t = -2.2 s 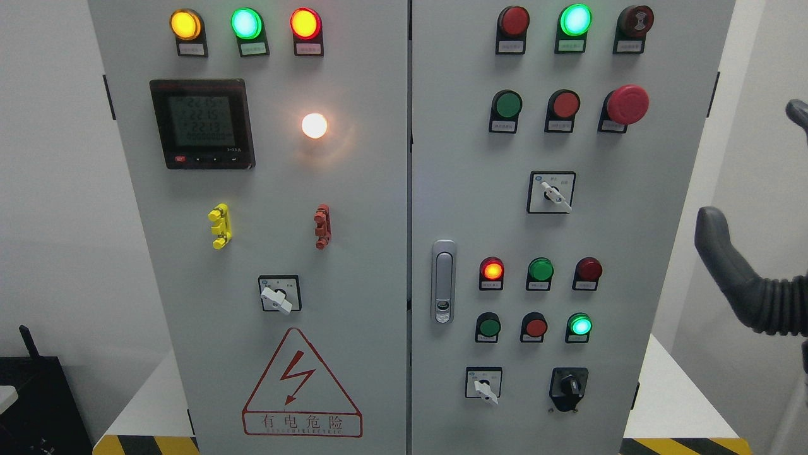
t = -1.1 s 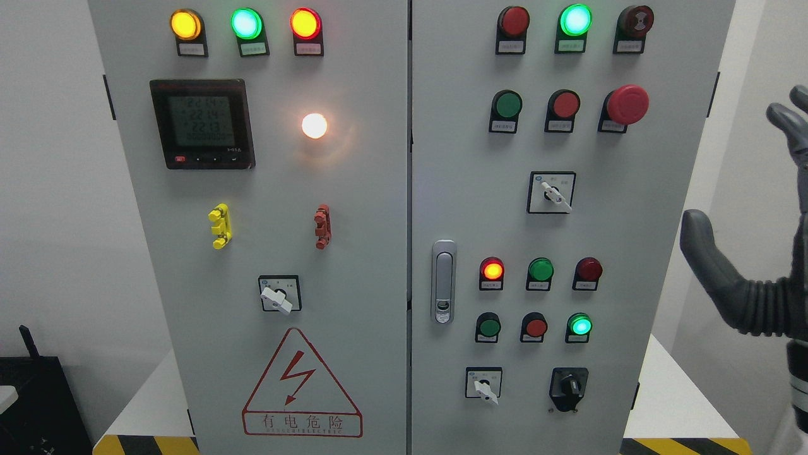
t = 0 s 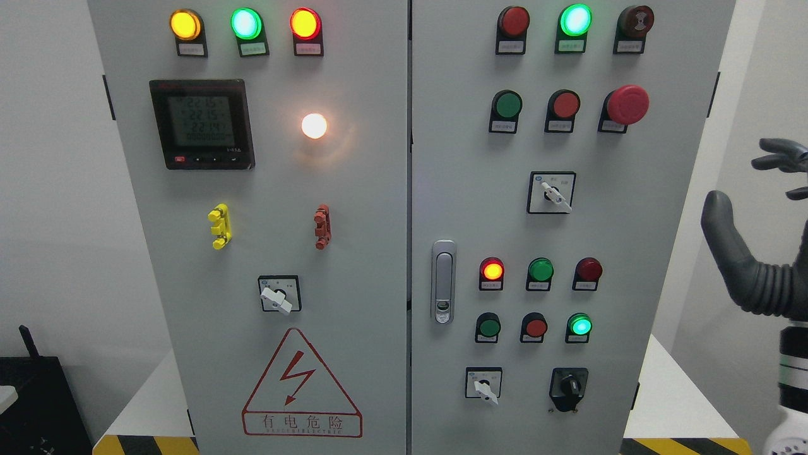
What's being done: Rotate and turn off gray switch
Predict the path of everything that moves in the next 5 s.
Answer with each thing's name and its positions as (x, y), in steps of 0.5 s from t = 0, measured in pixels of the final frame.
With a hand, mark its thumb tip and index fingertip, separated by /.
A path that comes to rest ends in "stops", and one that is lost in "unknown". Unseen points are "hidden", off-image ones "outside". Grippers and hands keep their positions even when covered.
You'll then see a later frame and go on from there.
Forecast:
gray five-fingered robot hand: (716, 195)/(763, 144) (696, 195)/(724, 178) (649, 198)/(675, 199) (604, 204)/(633, 208) (571, 205)/(602, 211) (554, 203)/(587, 209) (549, 202)/(582, 203) (549, 199)/(582, 198) stops

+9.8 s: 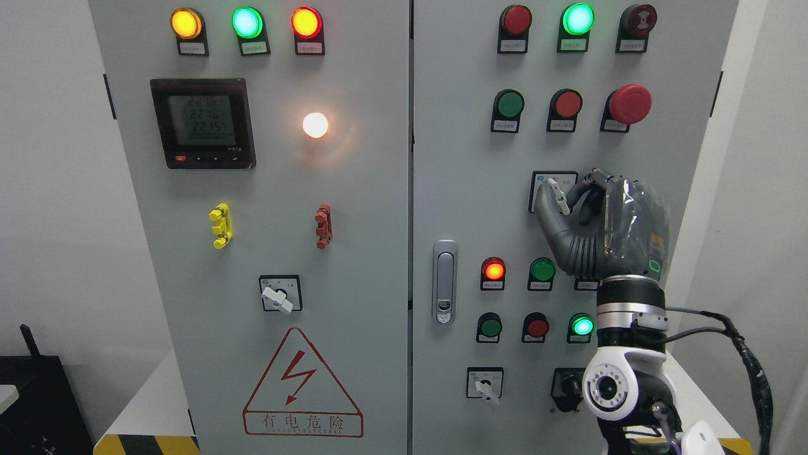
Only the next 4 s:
gray five-fingered robot hand: (544, 187)/(568, 201) (548, 183)/(566, 206) (548, 183)/(568, 215) (548, 183)/(568, 215) (548, 183)/(567, 216) (549, 187)/(570, 217) (550, 192)/(573, 217) (560, 237)/(581, 219) (573, 270)/(611, 210)

